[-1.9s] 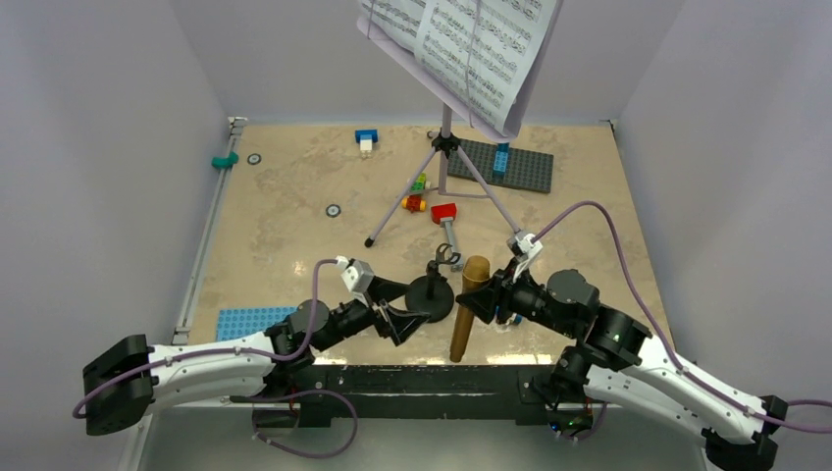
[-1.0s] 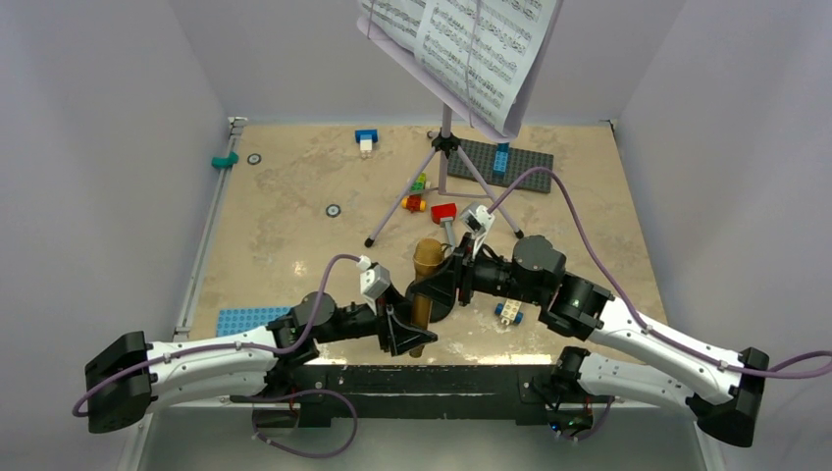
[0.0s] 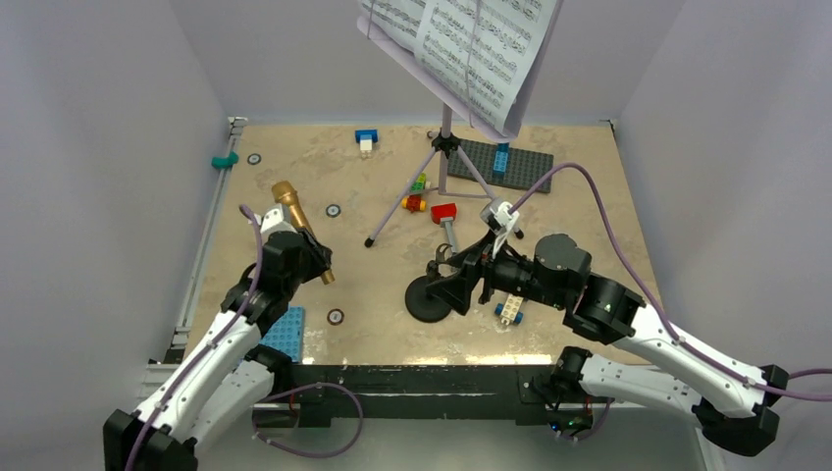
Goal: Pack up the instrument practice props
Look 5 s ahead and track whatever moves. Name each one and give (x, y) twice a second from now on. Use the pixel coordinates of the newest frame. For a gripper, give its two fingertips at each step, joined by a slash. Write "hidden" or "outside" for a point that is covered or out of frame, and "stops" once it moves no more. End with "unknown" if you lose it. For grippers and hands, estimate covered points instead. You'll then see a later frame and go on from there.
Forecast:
gold microphone: (300, 228) (272, 250) (269, 256) (269, 258) (265, 268) stops
robot's left gripper: (317, 255)/(328, 250) (293, 269)/(301, 258) (292, 270)/(298, 259) (291, 274)/(299, 259) (284, 286)/(297, 262) (286, 253)/(307, 226) (380, 259)/(405, 275) (410, 278)/(429, 302) (427, 263)/(445, 283) (438, 271)/(446, 280) (431, 272)/(436, 279)
robot's right gripper: (427, 287)/(447, 260) (437, 303)/(456, 277) (443, 303)/(462, 277) (448, 301)/(469, 275) (453, 301)/(473, 275) (454, 298)/(475, 273) (464, 297)/(490, 277) (472, 299)/(500, 280) stops

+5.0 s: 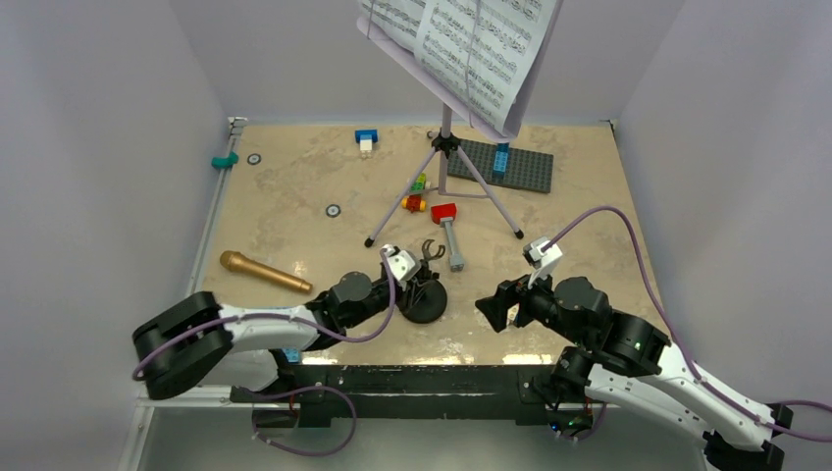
black microphone stand: (424, 289) (341, 254) (282, 230) (258, 194) stops
robot's left gripper: (427, 270)/(433, 277) (324, 220)/(334, 220) (253, 209)/(261, 204) (238, 183)/(246, 179) (244, 165)/(252, 162) (242, 164)/(255, 160) (230, 167)/(258, 154) (242, 170)/(273, 148) (369, 177)/(393, 180) (396, 181)/(420, 196) (401, 174)/(418, 185)
robot's right gripper: (476, 302)/(505, 284) (466, 300)/(494, 282) (456, 297)/(481, 277) (447, 300)/(472, 279) (446, 291)/(472, 268) (449, 287)/(476, 263) (457, 278)/(485, 254) (456, 280)/(485, 259) (466, 277)/(494, 267) (470, 279)/(498, 270) (474, 280)/(503, 270)

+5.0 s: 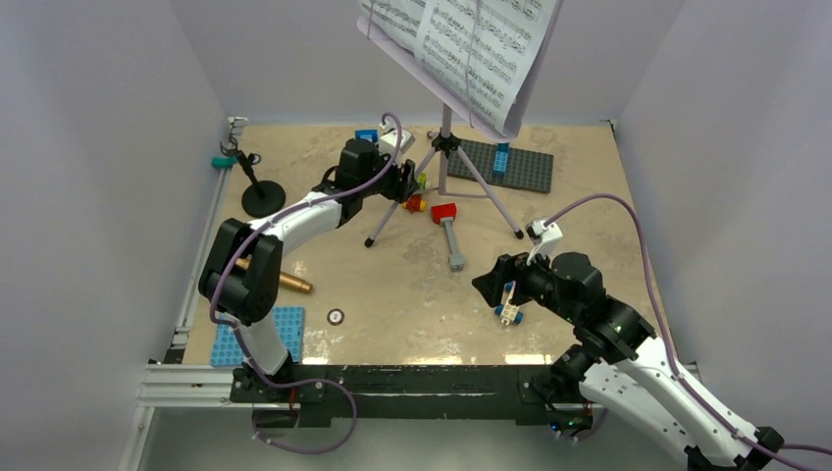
lilac tripod music stand: (451, 107) (449, 107) (436, 112) (433, 115) (435, 116) (435, 116) (435, 117) (436, 117) (436, 118) (433, 123) (419, 124)
sheet music page: (482, 49) (480, 51) (472, 57) (479, 62) (490, 63) (495, 64) (498, 65) (499, 65) (501, 65) (499, 69) (484, 69)
sheet music page: (395, 18) (393, 19) (370, 27) (360, 36) (361, 40) (358, 44) (358, 46) (358, 46) (359, 47) (351, 52) (332, 57)
robot's left gripper: (402, 175)/(417, 185) (411, 184)/(415, 187) (401, 196)/(406, 199) (402, 213)/(408, 215) (410, 223)/(417, 223) (407, 229)/(420, 228) (382, 236)/(418, 236) (411, 216)/(431, 226) (419, 226)/(423, 228) (414, 234)/(418, 236) (404, 244)/(409, 245)
robot's right gripper: (473, 280)/(502, 270) (472, 278)/(502, 268) (473, 271)/(503, 263) (473, 271)/(503, 262) (474, 271)/(504, 263) (474, 271)/(505, 262) (469, 269)/(499, 261) (471, 267)/(502, 259) (467, 234)/(500, 231) (457, 193)/(484, 187) (443, 200)/(458, 194)

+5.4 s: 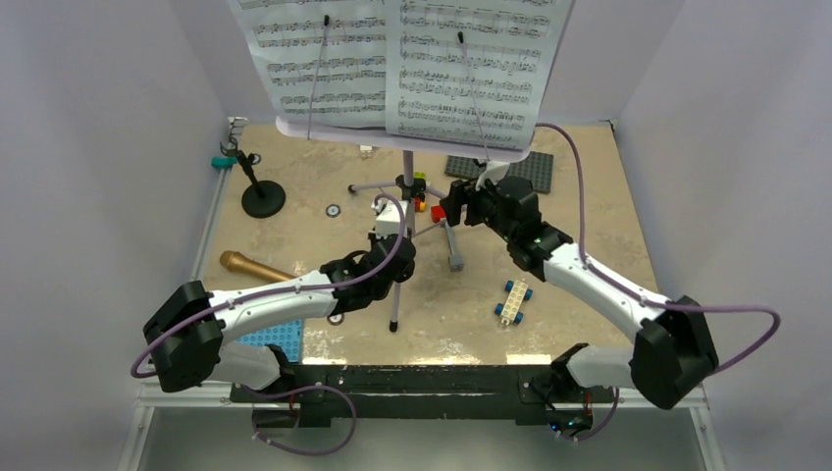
robot's left gripper: (397, 245)/(407, 246) (367, 231)/(404, 234) (357, 220)/(392, 231) (383, 171)/(411, 203) (406, 127)/(432, 168) (423, 118)/(451, 154) (424, 114)/(453, 148) (439, 90)/(470, 119) (464, 88)/(484, 100) (472, 91)/(479, 95) (476, 90)/(480, 91)
robot's right gripper: (442, 200)/(469, 191) (488, 212)/(522, 209) (534, 201)/(568, 191) (535, 158)/(567, 141) (517, 141)/(540, 130) (512, 138)/(531, 130) (512, 129)/(526, 124) (515, 127)/(515, 127) stops

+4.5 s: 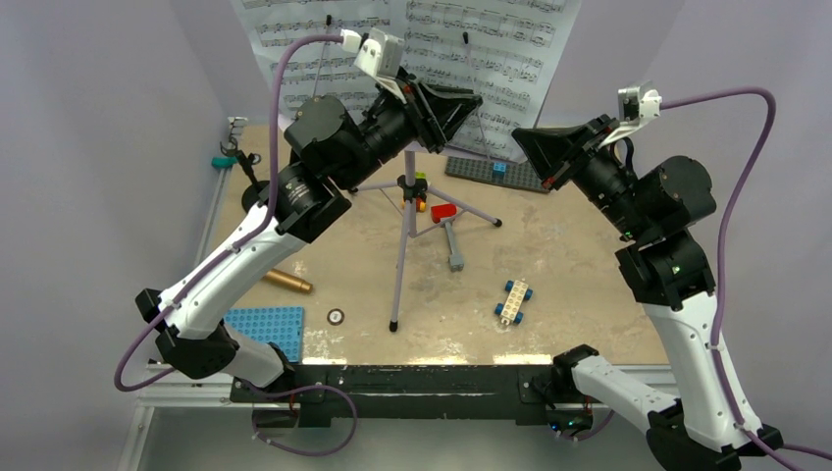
sheet music page: (480, 73) (482, 73) (503, 80) (553, 99) (603, 118) (635, 176) (618, 213) (518, 213) (503, 221) (518, 220) (558, 179)
robot's left gripper: (473, 91)/(479, 95) (478, 90)/(479, 91) (472, 95)/(472, 95) (465, 95)/(465, 95) (467, 92)/(467, 92) (455, 88)/(475, 97) (436, 107)/(474, 125) (412, 119)/(449, 136) (368, 144)/(403, 158) (356, 175)/(389, 184) (342, 192)/(373, 199)
robot's right gripper: (518, 128)/(518, 128) (517, 128)/(517, 128) (531, 131)/(531, 131) (609, 164)/(609, 164) (600, 210)/(600, 210) (577, 242)/(577, 242) (575, 297)/(575, 297) (539, 290)/(539, 290) (528, 276)/(528, 276) (527, 244)/(527, 244) (551, 157)/(551, 157)

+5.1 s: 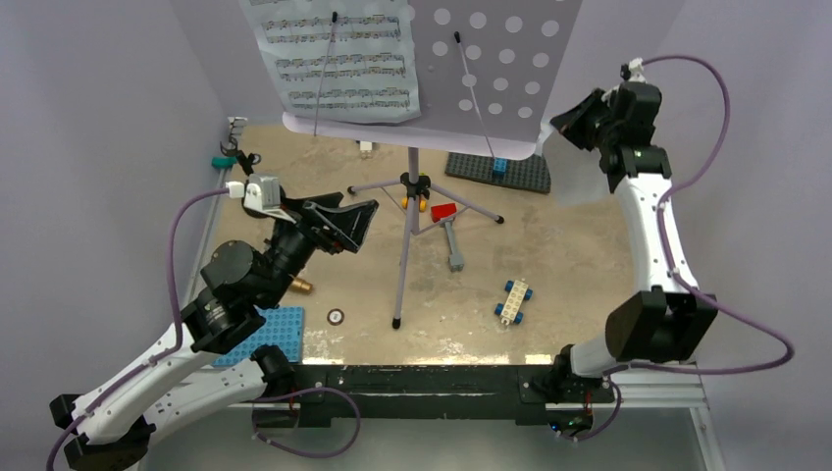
sheet music page: (573, 161) (544, 156) (540, 188) (551, 194) (558, 202) stops
robot's left gripper: (343, 193)/(376, 200) (357, 203)/(391, 209) (359, 220)/(392, 224) (357, 222)/(391, 226) (357, 224)/(390, 228) (327, 220)/(364, 216) (290, 207)/(327, 207) (270, 153)/(315, 168) (279, 76)/(335, 91) (283, 50)/(329, 62) (309, 53)/(341, 63)
robot's right gripper: (555, 120)/(555, 120) (552, 178)/(552, 178) (555, 215)/(555, 215) (575, 229)/(575, 229) (573, 214)/(593, 230) (527, 187)/(550, 196) (465, 249)/(487, 238) (425, 242)/(450, 217) (388, 136)/(433, 116) (409, 121)/(455, 106) (410, 117)/(455, 104)

